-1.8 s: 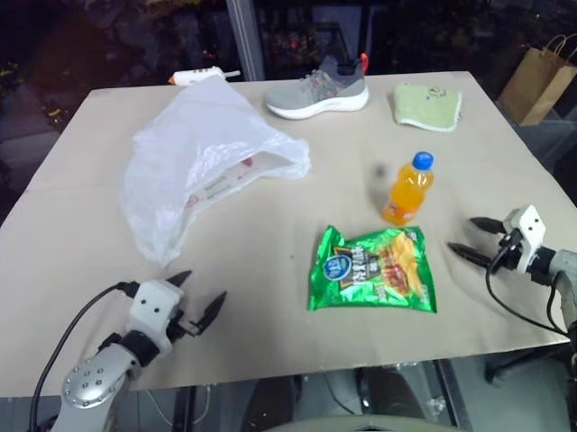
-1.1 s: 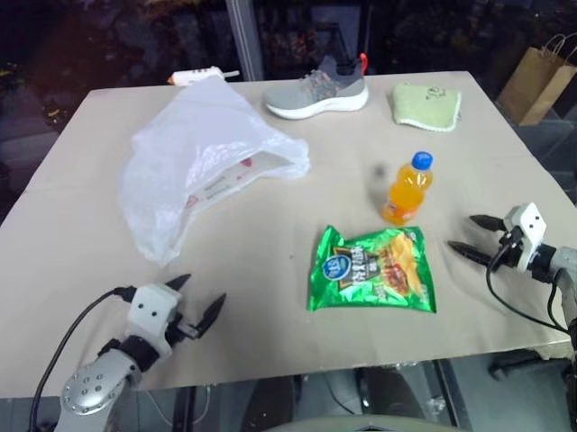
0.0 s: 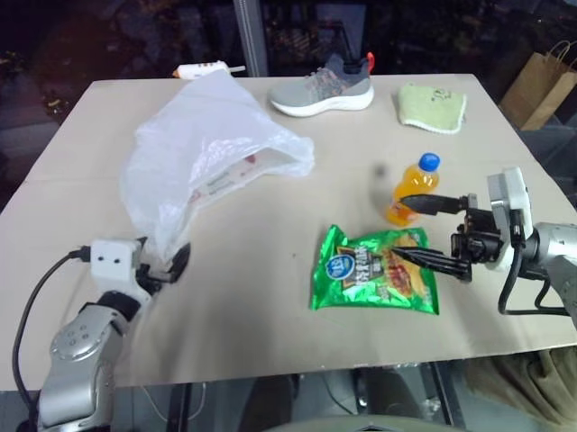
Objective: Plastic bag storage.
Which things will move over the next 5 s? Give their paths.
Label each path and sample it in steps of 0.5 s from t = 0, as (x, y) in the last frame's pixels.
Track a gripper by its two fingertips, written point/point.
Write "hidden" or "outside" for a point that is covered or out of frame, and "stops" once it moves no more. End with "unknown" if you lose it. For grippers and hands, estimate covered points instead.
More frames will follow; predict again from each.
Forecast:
white plastic bag: (203, 155) (206, 151) (211, 155) (218, 161) (225, 163) (226, 163) (223, 164) (223, 165) (227, 165) (226, 173) (219, 187)
green snack packet: (372, 270) (375, 271) (366, 274) (343, 279) (331, 266) (330, 258) (314, 259) (323, 237) (316, 207) (289, 190) (253, 183)
left gripper: (147, 237)/(189, 242) (172, 228)/(194, 229) (197, 224)/(202, 225) (217, 225)/(221, 227) (235, 226)/(238, 228) (242, 229)/(245, 232) (245, 233)/(247, 236) (247, 233)/(249, 235) (263, 230)/(265, 233) (290, 230)/(292, 234) (322, 233)/(324, 237)
right gripper: (391, 249)/(398, 200) (391, 250)/(404, 209) (392, 269)/(407, 244) (383, 279)/(391, 271) (378, 263)/(382, 262) (362, 260)/(366, 260) (334, 262)/(339, 264) (344, 239)/(347, 241) (335, 209)/(339, 211) (307, 189)/(310, 189) (270, 175)/(273, 174)

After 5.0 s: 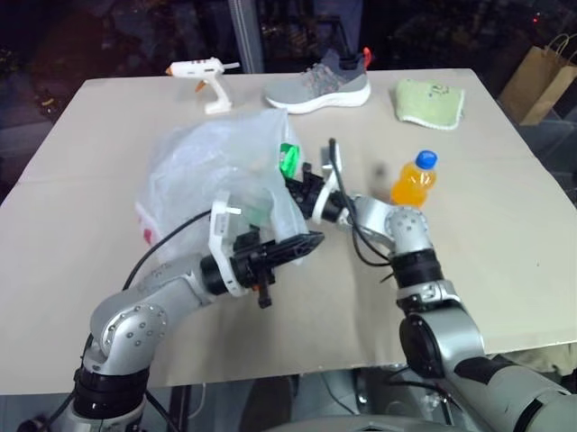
white plastic bag: (219, 187) (198, 190) (176, 187) (167, 184) (165, 181) (170, 175) (191, 163) (277, 158) (296, 156) stops
green snack packet: (253, 183) (256, 198) (269, 217) (261, 223) (251, 228) (269, 222) (324, 185) (377, 150) (350, 151) (303, 160) (267, 170)
left gripper: (322, 233)/(324, 237) (268, 211)/(271, 213) (200, 180)/(204, 182) (187, 197)/(190, 199) (185, 211)/(189, 213) (198, 209)/(201, 212) (268, 192)/(271, 194) (335, 209)/(337, 212) (333, 199)/(335, 203) (315, 179)/(317, 184) (296, 158)/(298, 162)
right gripper: (270, 175)/(273, 174) (289, 187)/(294, 185) (318, 199)/(324, 196) (292, 208)/(311, 196) (268, 231)/(286, 213) (279, 230)/(289, 223) (332, 195)/(335, 196) (382, 162)/(386, 163) (356, 159)/(360, 160) (313, 163)/(316, 162) (279, 171)/(285, 162)

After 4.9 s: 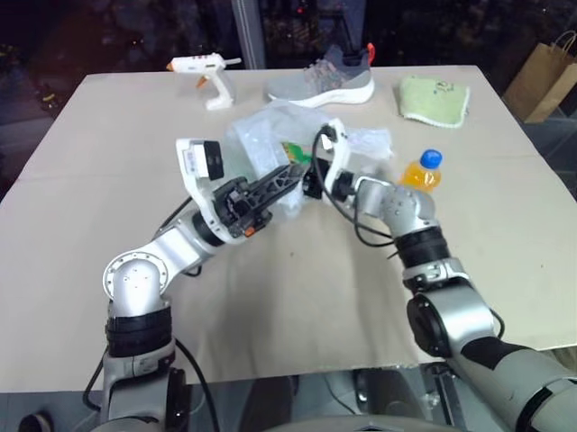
white plastic bag: (293, 153) (288, 154) (283, 155) (282, 156) (280, 155) (278, 152) (272, 151) (267, 155) (271, 158) (295, 164) (312, 164)
green snack packet: (266, 167) (272, 177) (275, 181) (275, 182) (275, 181) (271, 177) (264, 171) (259, 167) (262, 168) (274, 167) (281, 164)
orange soda bottle: (413, 189) (413, 189) (414, 189) (415, 188) (361, 168) (302, 158) (311, 178) (333, 188) (334, 188) (345, 197) (349, 191)
left gripper: (300, 164)/(303, 168) (270, 134)/(274, 137) (255, 122)/(259, 125) (251, 122)/(255, 124) (249, 121)/(254, 123) (248, 119)/(252, 121) (243, 117)/(248, 120) (243, 118)/(248, 121) (253, 131)/(257, 134) (300, 189)/(304, 192) (318, 190)/(335, 197)
right gripper: (278, 166)/(281, 165) (315, 190)/(331, 174) (353, 195)/(375, 177) (387, 189)/(410, 172) (341, 163)/(364, 148) (274, 139)/(302, 123) (284, 121)/(318, 100) (336, 135)/(366, 110) (351, 167)/(367, 153) (385, 175)/(390, 172) (404, 189)/(407, 187)

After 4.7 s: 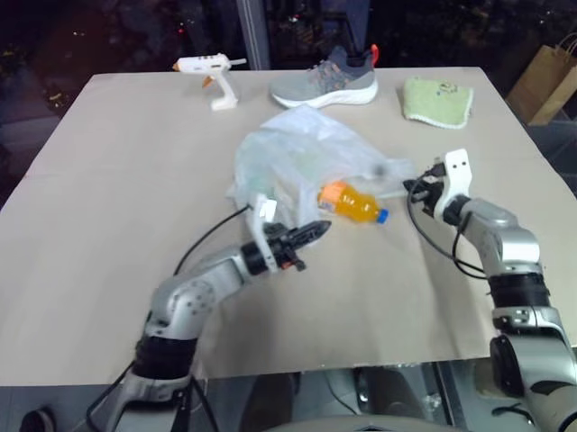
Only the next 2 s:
white plastic bag: (308, 167) (315, 162) (324, 150) (337, 125) (344, 106)
green snack packet: (281, 166) (281, 163) (298, 161) (307, 157) (311, 149)
orange soda bottle: (351, 203) (348, 184) (354, 168) (352, 176) (347, 171)
left gripper: (328, 221)/(331, 224) (311, 169)/(338, 180) (292, 125)/(309, 132) (242, 44)/(248, 45) (225, 0)/(231, 0)
right gripper: (403, 184)/(407, 181) (404, 193)/(408, 191) (424, 158)/(428, 157) (461, 60)/(467, 57) (475, 12)/(483, 8)

